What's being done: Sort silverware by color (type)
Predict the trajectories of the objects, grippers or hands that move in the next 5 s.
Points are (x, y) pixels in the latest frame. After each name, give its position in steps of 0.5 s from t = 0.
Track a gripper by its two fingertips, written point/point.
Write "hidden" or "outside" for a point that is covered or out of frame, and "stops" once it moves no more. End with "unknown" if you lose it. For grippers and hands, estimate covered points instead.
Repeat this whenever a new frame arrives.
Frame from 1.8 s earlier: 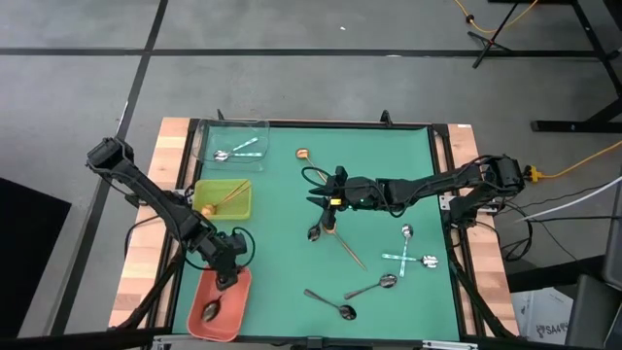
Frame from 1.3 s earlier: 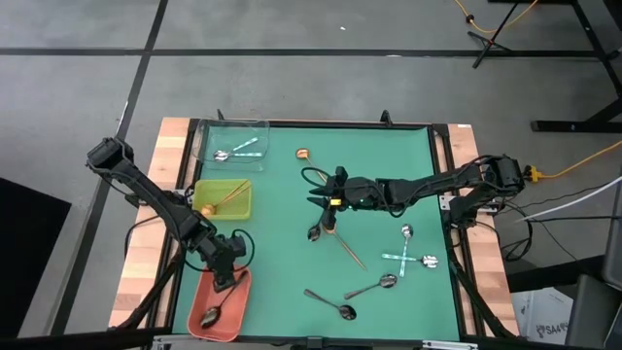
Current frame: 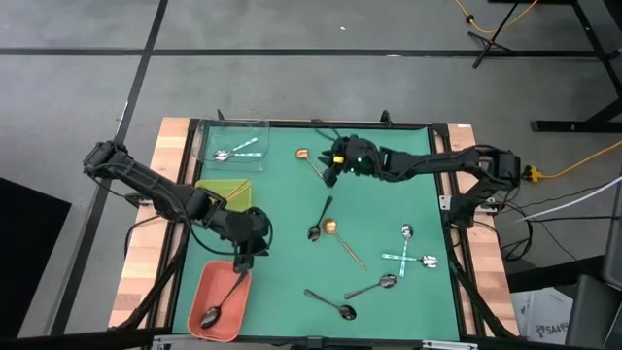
gold spoon: (314, 167) (314, 167) (314, 167) (314, 167) (315, 167) (317, 167) (320, 169) (324, 171) (327, 174) (326, 178) (331, 174)
robot's left gripper: (268, 249)/(268, 255) (273, 238)/(273, 243) (274, 235)/(275, 240) stops
robot's right gripper: (319, 158)/(322, 154) (317, 142)/(321, 138) (304, 142)/(307, 138) (306, 159)/(309, 155) (311, 166)/(313, 162) (315, 172)/(318, 168) (316, 170)/(317, 170) (318, 171)/(318, 171) (328, 175)/(328, 175) (322, 180)/(322, 180) (334, 172)/(334, 172)

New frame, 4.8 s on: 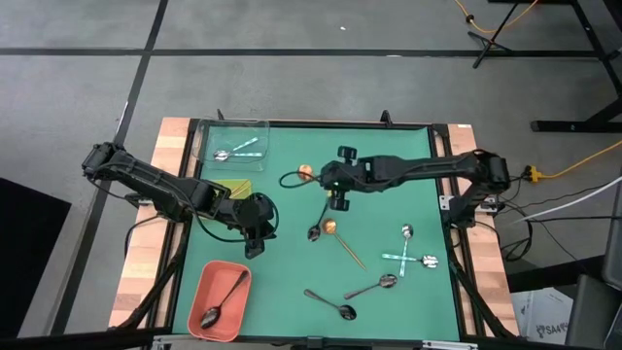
gold spoon: (329, 177) (334, 170) (336, 171) (330, 182) (323, 187) (316, 192) (310, 197) (303, 196) (300, 197) stops
robot's left gripper: (275, 231)/(276, 236) (276, 230)/(276, 235) (277, 223)/(278, 228) (281, 207)/(282, 212) (284, 193)/(285, 197) (295, 191)/(296, 194) (298, 193)/(298, 196) (298, 194)/(297, 196) stops
robot's right gripper: (330, 177)/(330, 177) (336, 170)/(336, 170) (338, 170)/(338, 170) (332, 180)/(332, 180) (328, 190)/(328, 190) (320, 189)/(320, 189) (312, 195)/(312, 195) (305, 195)/(305, 195) (302, 190)/(302, 190) stops

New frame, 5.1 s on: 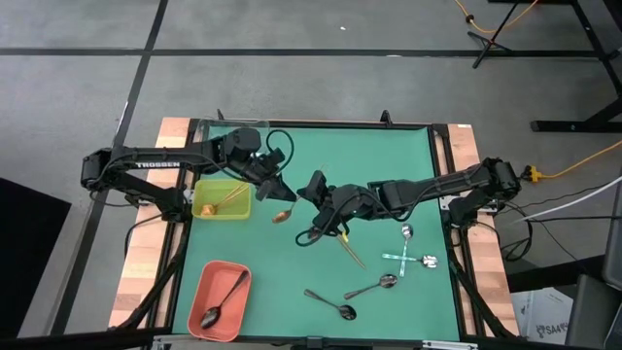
gold spoon: (297, 198) (298, 193) (300, 189) (301, 184) (302, 179) (283, 172) (266, 171) (250, 176) (237, 183) (226, 191) (223, 194)
robot's left gripper: (295, 199)/(295, 201) (296, 200)/(295, 202) (296, 200)/(296, 200) (297, 198)/(297, 198) (301, 184)/(302, 184) (290, 171)/(290, 171) (269, 171)/(270, 172) (257, 177)/(257, 177) (242, 182)/(242, 183) (231, 189)/(231, 190) (223, 196)/(223, 197)
robot's right gripper: (299, 190)/(299, 190) (299, 187)/(299, 187) (299, 188)/(299, 188) (299, 189)/(298, 187) (303, 184)/(300, 180) (312, 174)/(310, 170) (322, 177)/(320, 173) (323, 186)/(322, 181) stops

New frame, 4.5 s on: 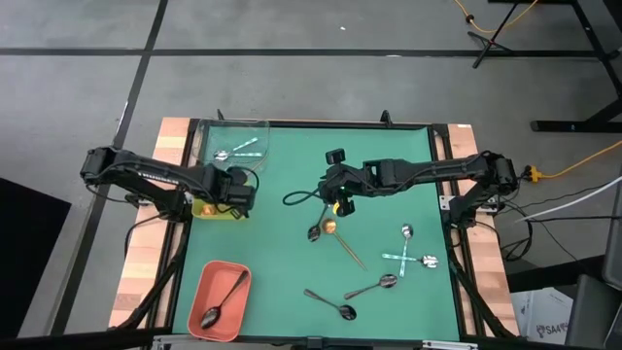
gold spoon: (226, 191) (223, 194) (219, 197) stops
robot's left gripper: (231, 189)/(231, 190) (223, 196)/(223, 197) (215, 201)/(216, 201) (210, 205)/(211, 206) (211, 204)/(213, 207) (211, 203)/(214, 206) (223, 201)/(226, 204) (258, 195)/(260, 198) (270, 193)/(271, 196) stops
robot's right gripper: (323, 184)/(322, 178) (323, 184)/(322, 178) (323, 184)/(322, 178) (323, 184)/(322, 178) (323, 184)/(322, 178) (323, 184)/(322, 178) (323, 184)/(322, 178) (326, 189)/(326, 183) (330, 214)/(331, 209) (341, 232)/(343, 227) (346, 244)/(350, 240)

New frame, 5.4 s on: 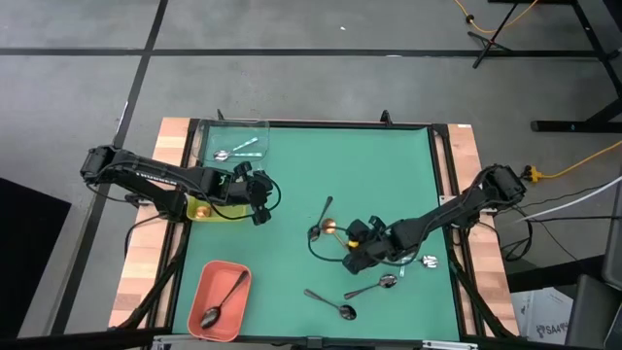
gold spoon: (344, 243) (344, 243) (344, 243) (343, 243) (343, 243) (342, 244) (338, 244) (333, 242) (328, 240) (310, 226) (307, 222)
robot's left gripper: (269, 189)/(271, 193) (270, 189)/(271, 193) (270, 188)/(272, 191) (270, 188)/(272, 191) (271, 188)/(272, 191) (271, 188)/(273, 191) (271, 188)/(273, 191) (274, 187)/(275, 191) (284, 193)/(285, 197) (285, 206)/(287, 210) (290, 213)/(292, 216)
robot's right gripper: (346, 246)/(349, 241) (339, 245)/(342, 240) (339, 245)/(341, 241) (340, 243)/(341, 240) (341, 242)/(341, 242) (340, 243)/(340, 243) (335, 246)/(335, 246) (334, 243)/(334, 243) (326, 238)/(326, 238) (308, 225)/(308, 225) (305, 222)/(305, 222)

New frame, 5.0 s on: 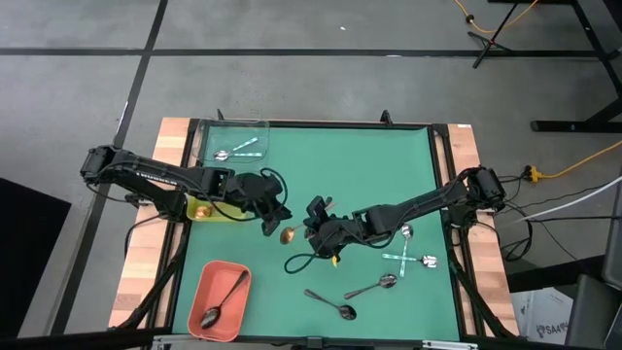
gold spoon: (307, 222) (307, 222) (307, 221) (308, 221) (308, 221) (308, 221) (307, 219) (305, 218) (303, 216) (266, 201) (236, 189)
robot's left gripper: (290, 213)/(292, 216) (298, 220)/(299, 223) (298, 221)/(299, 224) (299, 223)/(301, 225) (301, 223)/(302, 226) (302, 225)/(303, 228) (303, 226)/(303, 227) (303, 226)/(303, 226) (301, 221)/(301, 221) (271, 203)/(271, 203) (237, 191)/(237, 192)
robot's right gripper: (305, 222)/(305, 222) (305, 220)/(305, 220) (305, 221)/(305, 220) (305, 221)/(305, 221) (305, 221)/(305, 221) (305, 221)/(305, 221) (305, 221)/(305, 221) (305, 222)/(304, 221) (308, 217)/(306, 213) (312, 213)/(310, 209) (314, 213)/(313, 209)

